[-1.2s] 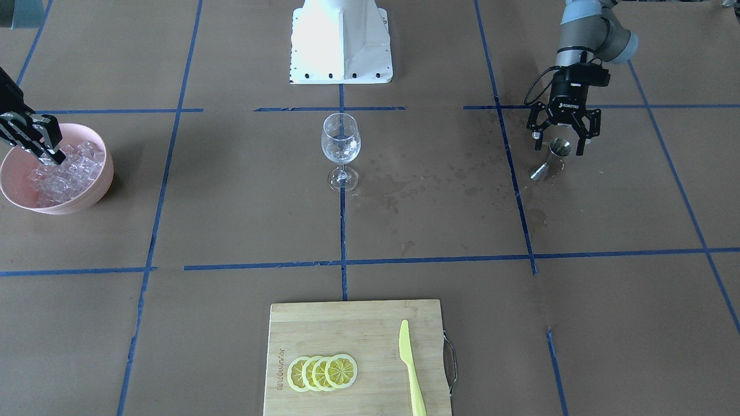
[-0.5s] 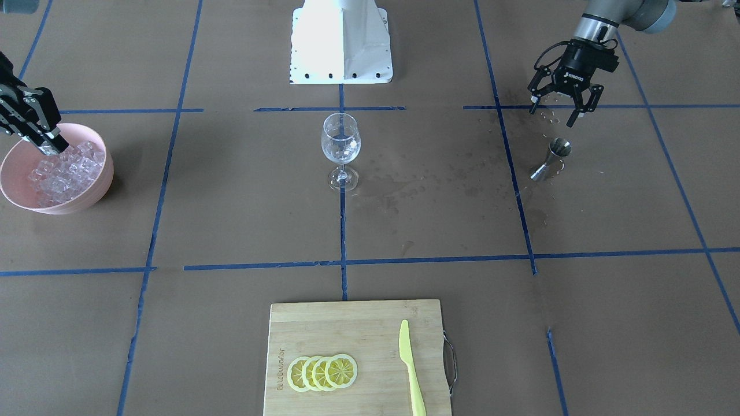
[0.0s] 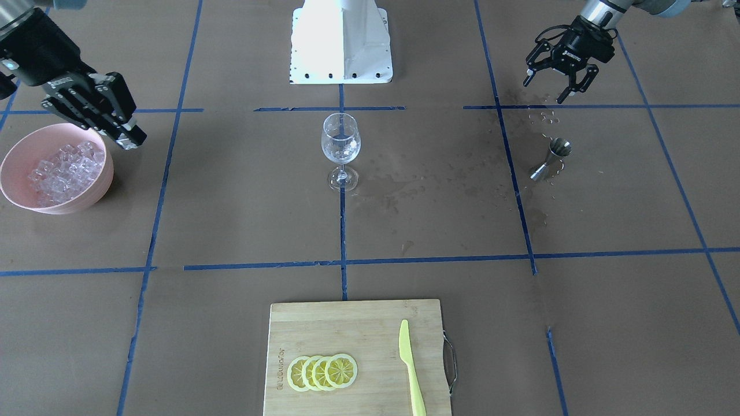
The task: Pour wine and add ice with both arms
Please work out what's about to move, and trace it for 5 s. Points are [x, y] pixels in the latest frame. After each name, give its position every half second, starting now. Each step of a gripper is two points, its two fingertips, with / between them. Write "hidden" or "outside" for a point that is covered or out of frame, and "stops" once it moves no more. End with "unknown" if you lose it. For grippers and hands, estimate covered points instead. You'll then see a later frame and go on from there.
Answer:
clear ice cube: [127, 142] [207, 124] [282, 108] [312, 110] [332, 118] [337, 134] [341, 147] stops
robot's left gripper: [557, 103]/[525, 87] [562, 80]/[528, 66] [555, 60]/[521, 46] [563, 60]/[525, 46] [592, 68]/[549, 55] [632, 74]/[582, 62] [701, 99]/[637, 88] outside/[699, 154] outside outside outside
robot's right gripper: [144, 143]/[131, 146] [234, 119]/[221, 123] [297, 108]/[284, 111] [329, 107]/[316, 111] [348, 113]/[335, 116] [354, 115]/[336, 120] [361, 107]/[317, 118] [302, 132]/[256, 142] [189, 179]/[135, 188] [71, 195]/[9, 205] outside

